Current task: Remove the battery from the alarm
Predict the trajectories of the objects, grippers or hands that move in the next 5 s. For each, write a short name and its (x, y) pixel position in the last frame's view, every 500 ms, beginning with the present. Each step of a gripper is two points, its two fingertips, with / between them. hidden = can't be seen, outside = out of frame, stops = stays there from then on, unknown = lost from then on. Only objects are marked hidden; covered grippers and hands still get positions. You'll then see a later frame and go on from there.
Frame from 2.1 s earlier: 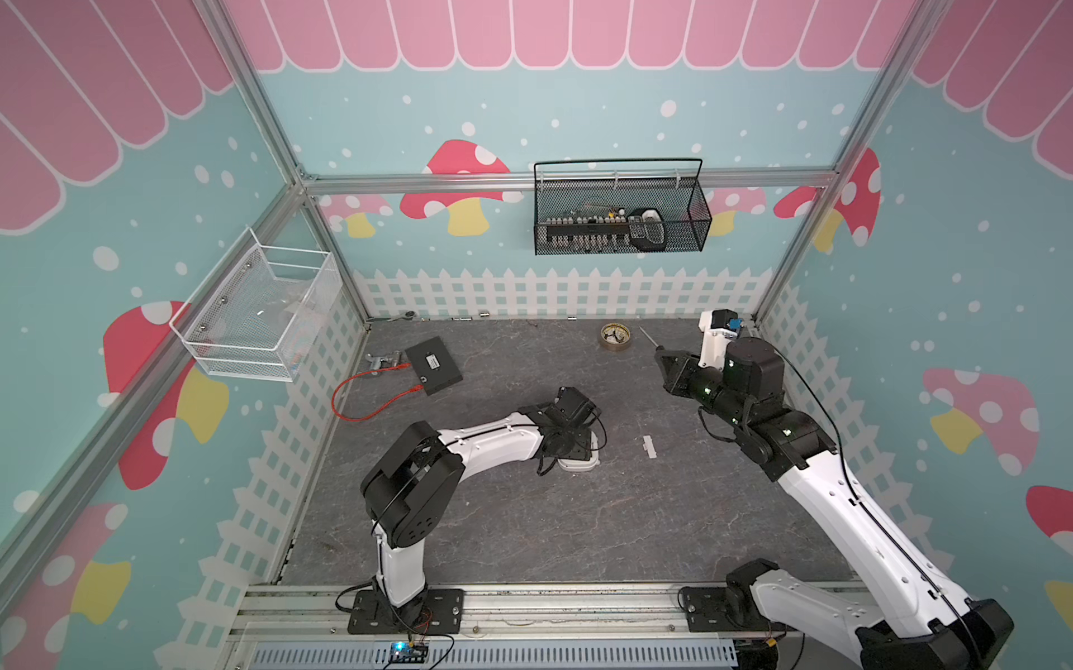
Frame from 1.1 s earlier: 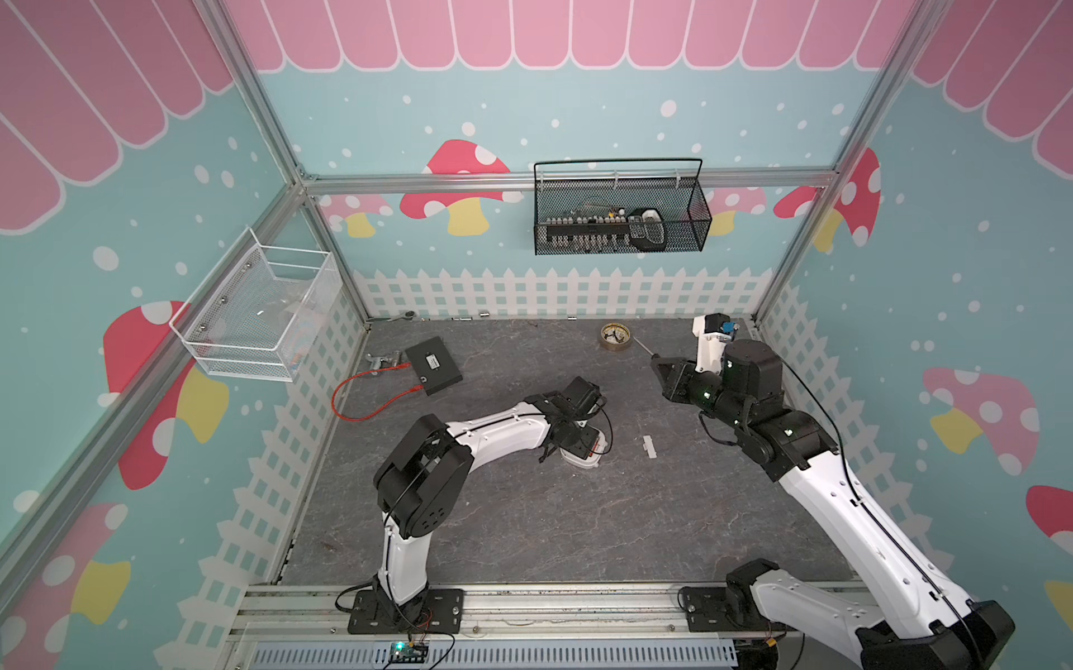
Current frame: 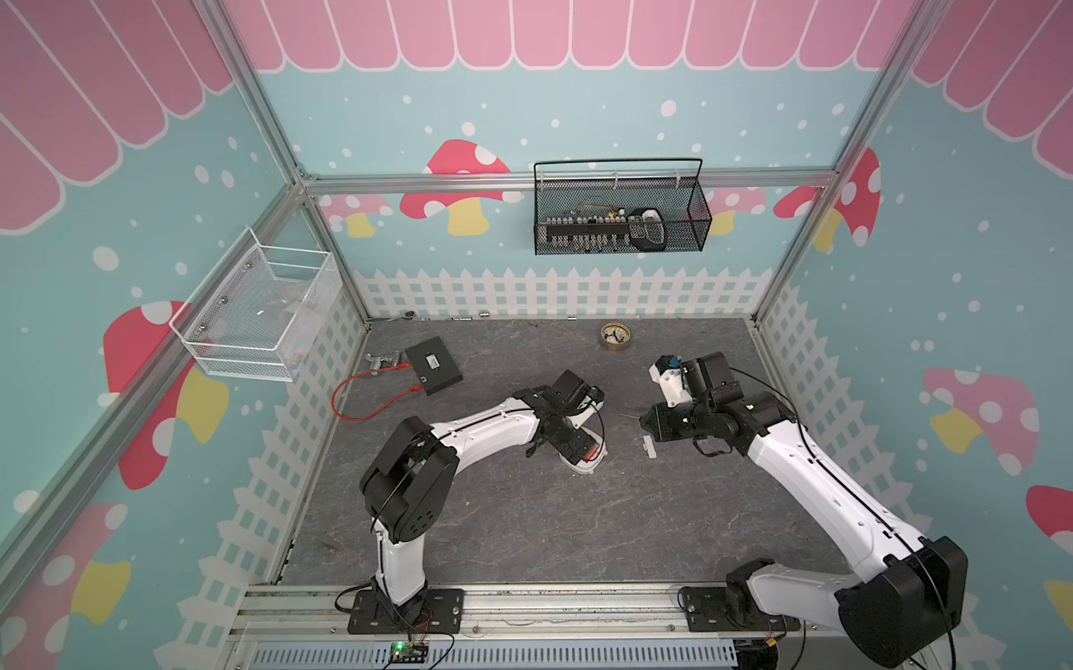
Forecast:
black-handled screwdriver: (642, 420) (639, 417) (627, 420) (617, 430) stops
robot's left gripper: (562, 426)/(586, 451) (561, 436)/(594, 450) (545, 448)/(575, 450) (548, 444)/(573, 444) (559, 446)/(580, 446) (563, 444)/(581, 445) stops
robot's right gripper: (643, 423)/(648, 422) (640, 417)/(645, 416) (629, 421)/(634, 419) (618, 433)/(622, 431) stops

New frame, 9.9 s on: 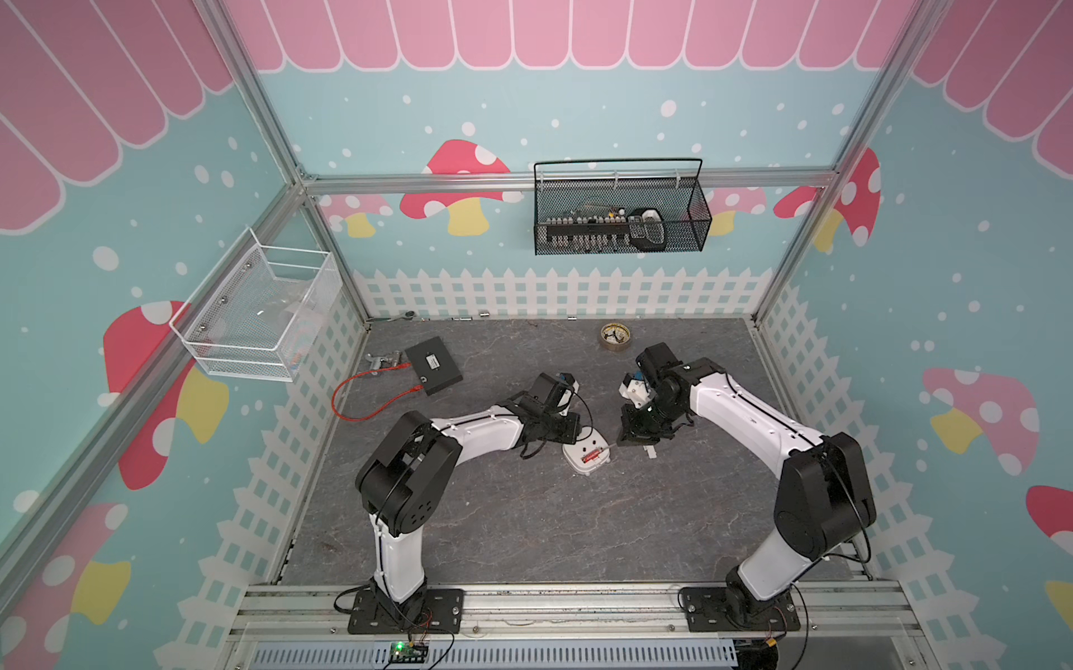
white alarm clock: (585, 451) (570, 470) (567, 487) stops
red battery: (590, 456) (570, 476) (568, 494) stops
black-handled screwdriver: (617, 444) (603, 450) (605, 447) (613, 449) (612, 461) (609, 475) (609, 481) (606, 482) (602, 479) (594, 472) (602, 466)
robot's left gripper: (575, 431)/(580, 432) (568, 442)/(573, 442) (565, 443)/(577, 446) (537, 429)/(566, 433) (520, 501)/(550, 500) (538, 506)/(562, 503) (545, 502)/(565, 499) stops
robot's right gripper: (618, 444)/(623, 444) (603, 455)/(607, 456) (607, 446)/(611, 447) (618, 449)/(623, 450) (619, 459)/(623, 459) (612, 476)/(617, 475) (611, 483)/(615, 482) (608, 480)/(612, 479) (605, 480)/(610, 479) (591, 474)/(596, 474) (600, 466)/(604, 465)

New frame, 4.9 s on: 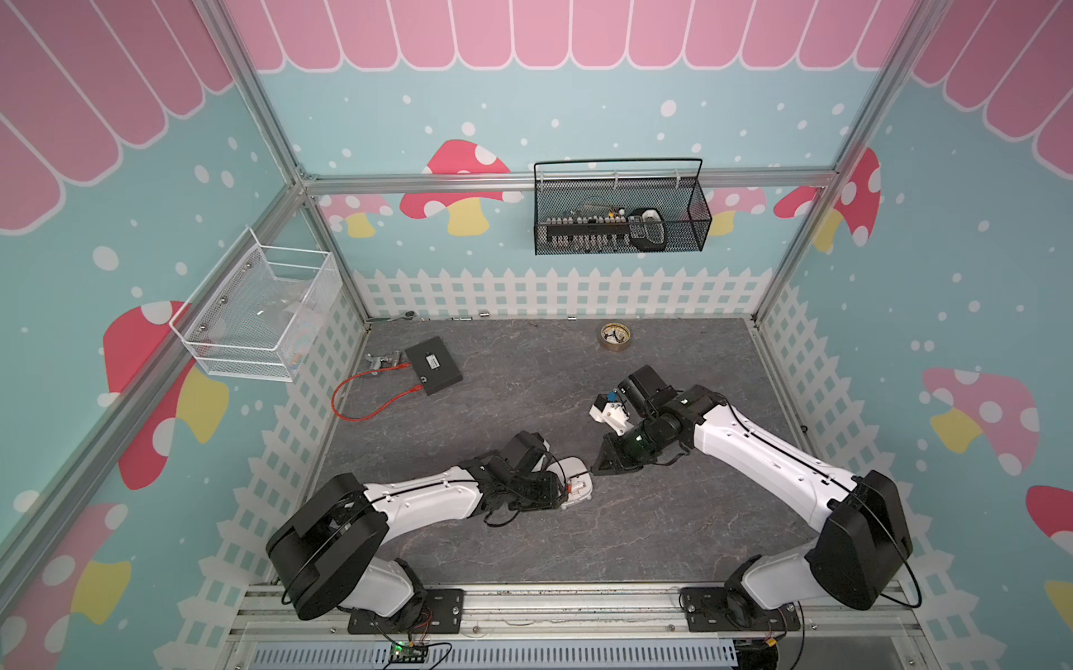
black-handled screwdriver: (595, 471) (628, 447) (640, 441) (644, 455) (646, 472) stops
robot's right gripper: (596, 471)/(600, 471) (627, 444)/(632, 444) (643, 448)/(648, 448) (641, 436)/(646, 436) (642, 487)/(654, 485) (620, 453)/(634, 443) (596, 478)/(601, 455) (589, 490)/(589, 466) stops

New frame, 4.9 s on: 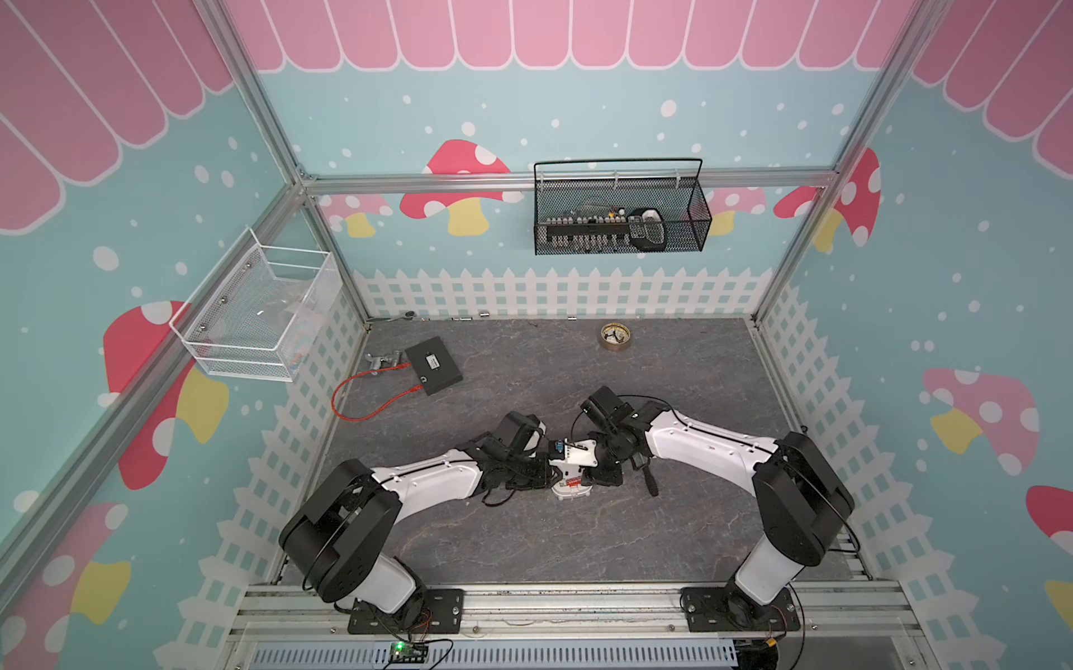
red battery: (577, 482) (577, 482) (577, 482) (575, 482) (576, 477) (582, 465) (614, 441) hidden hidden hidden (615, 447)
robot's left gripper: (549, 478)/(562, 477) (549, 478)/(561, 476) (548, 477)/(561, 476) (548, 477)/(561, 476) (548, 476)/(560, 475) (548, 476)/(561, 475) (549, 474)/(562, 472) (551, 466)/(564, 465) (550, 467)/(564, 466) (551, 446)/(564, 445) (562, 439)/(573, 438)
robot's right gripper: (584, 484)/(583, 468) (584, 487)/(583, 472) (584, 487)/(584, 474) (585, 489)/(585, 477) (585, 485)/(585, 479) (591, 472)/(592, 466) (620, 443)/(624, 440) (623, 455)/(628, 455) (614, 458)/(621, 458) (606, 459)/(609, 459) (581, 521)/(582, 521)

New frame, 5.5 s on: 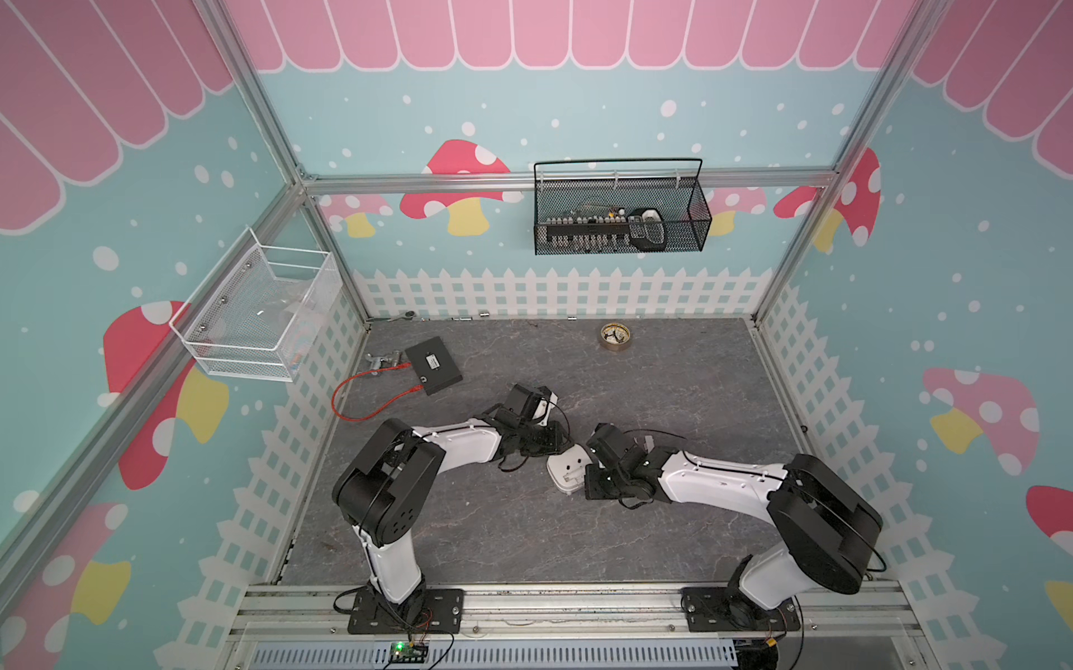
white battery cover: (649, 446) hidden hidden (649, 446) hidden hidden (649, 446) (649, 446) (649, 446) (640, 437) (597, 400)
robot's left gripper: (563, 445)/(574, 444) (549, 452)/(559, 450) (546, 456)/(557, 454) (543, 451)/(558, 448) (542, 459)/(556, 456) (540, 458)/(553, 455) (536, 457)/(558, 452) (531, 445)/(554, 440) (528, 445)/(551, 440) (527, 445)/(550, 440) (509, 412)/(520, 407)
robot's right gripper: (589, 486)/(590, 486) (589, 470)/(589, 470) (579, 441)/(584, 440) (620, 437)/(624, 436) (586, 481)/(590, 480) (581, 467)/(585, 466) (607, 432)/(617, 430) (642, 447)/(650, 445) (643, 447)/(650, 446) (645, 435)/(646, 435) (588, 405)/(588, 405)

